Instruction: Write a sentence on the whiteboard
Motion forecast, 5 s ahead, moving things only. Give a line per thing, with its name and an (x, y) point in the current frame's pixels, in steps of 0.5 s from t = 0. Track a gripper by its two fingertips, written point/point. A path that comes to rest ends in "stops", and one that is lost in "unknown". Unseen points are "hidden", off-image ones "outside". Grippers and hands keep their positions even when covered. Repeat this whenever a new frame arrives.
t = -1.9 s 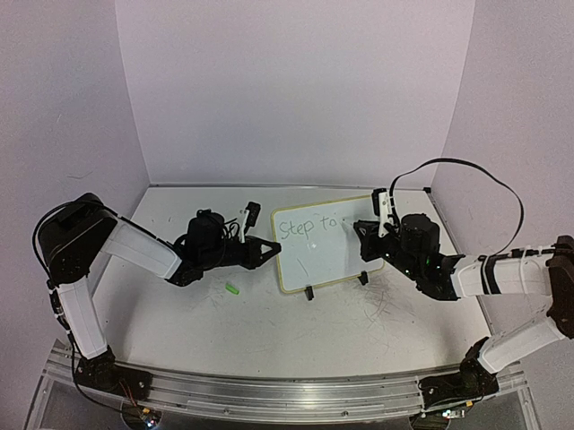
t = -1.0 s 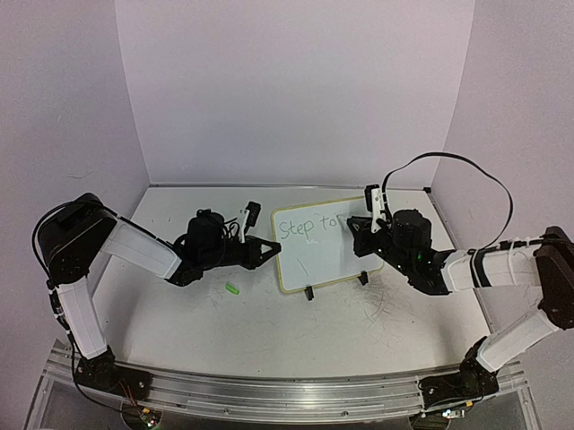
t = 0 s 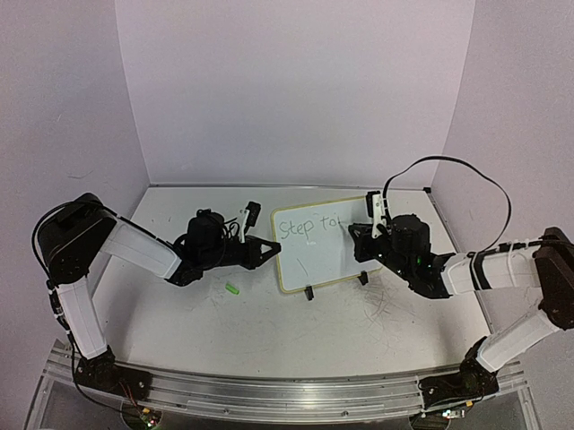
whiteboard marker: (351, 229) (352, 227) (353, 225) (353, 224) (356, 232) (356, 224) (359, 224) (362, 226) (361, 222) (360, 225) (361, 228)
right gripper: (348, 228)/(352, 225) (350, 226)/(353, 223) (351, 224)/(354, 220) (351, 224)/(354, 220) (353, 231)/(357, 227) (353, 223)/(357, 219) (356, 223)/(360, 220) (359, 225)/(363, 222) (358, 221)/(362, 218) (357, 224)/(361, 220) (359, 227)/(362, 223)

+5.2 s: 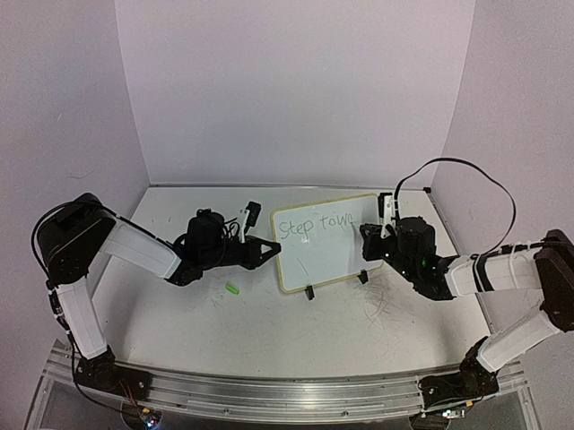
whiteboard marker: (362, 229) (361, 222) (361, 222) (363, 227) (363, 225) (364, 218) (364, 218) (365, 224) (366, 228) (365, 222) (371, 219)
right gripper: (360, 228)/(363, 225) (358, 221)/(362, 217) (358, 222)/(362, 218) (361, 226)/(364, 222) (361, 224)/(364, 221) (361, 217)/(365, 214) (361, 218)/(365, 214) (362, 223)/(366, 219) (363, 227)/(367, 223) (363, 221)/(366, 218) (368, 219)/(372, 215)

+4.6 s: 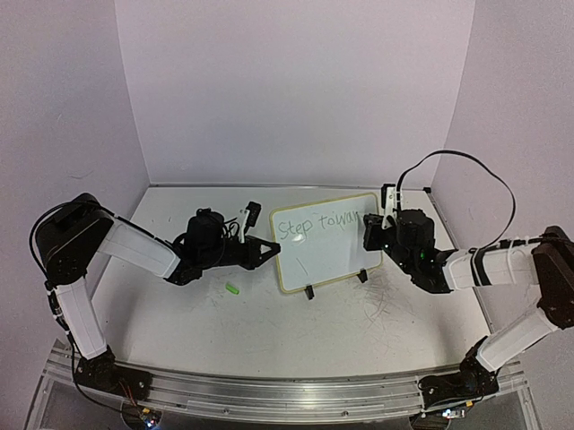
whiteboard marker: (365, 219) (373, 219) (375, 222) (373, 221) (372, 219) (371, 223) (372, 223) (371, 215) (370, 211) (374, 223) (386, 214)
right gripper: (362, 219)/(366, 215) (371, 219)/(374, 215) (372, 222)/(376, 218) (370, 220)/(374, 217) (369, 218)/(372, 215) (368, 222)/(372, 218) (369, 223)/(373, 219) (368, 215)/(372, 211) (367, 210)/(371, 206) (371, 222)/(375, 219) (384, 213)/(387, 209)

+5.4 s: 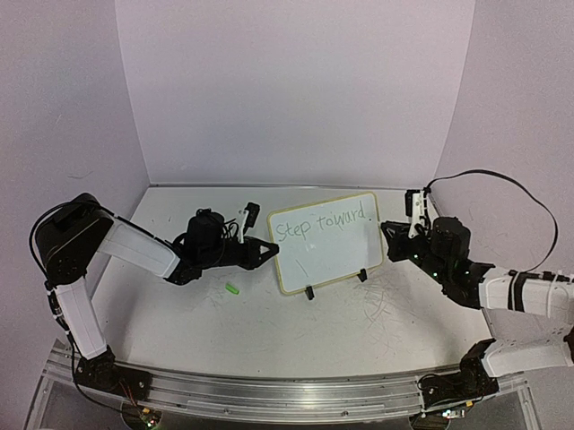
whiteboard marker: (383, 227) (351, 229) (354, 224) (343, 235) (332, 237) (328, 237) (321, 243) (318, 246) (314, 253) (310, 255) (306, 256)
right gripper: (380, 227)/(384, 223) (348, 229)/(352, 225) (352, 224)/(355, 220) (340, 236)/(343, 231) (329, 237)/(333, 233) (325, 237)/(328, 233) (318, 243)/(321, 239) (314, 246)/(318, 242) (310, 254)/(314, 249) (306, 255)/(310, 251) (302, 256)/(306, 252)

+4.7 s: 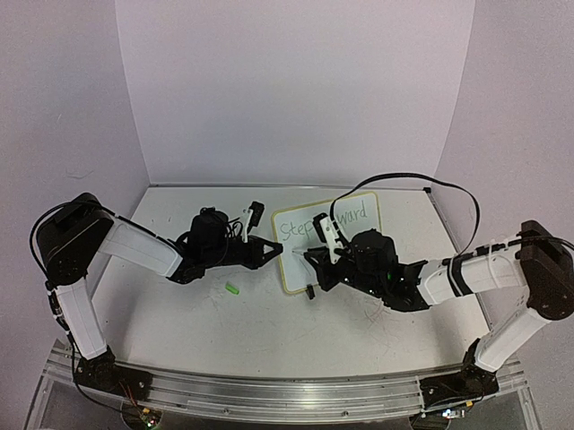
whiteboard marker: (307, 255) (305, 256) (304, 255) (303, 259) (303, 261) (304, 260) (305, 260) (306, 263) (308, 274) (302, 271) (308, 262)
right gripper: (303, 256)/(307, 252) (302, 256)/(305, 252) (300, 255)/(304, 252) (299, 259)/(303, 255) (299, 261)/(303, 258) (301, 260)/(305, 257) (301, 260)/(305, 256) (302, 263)/(306, 259) (305, 274)/(309, 270) (299, 271)/(303, 267) (305, 262)/(309, 258)

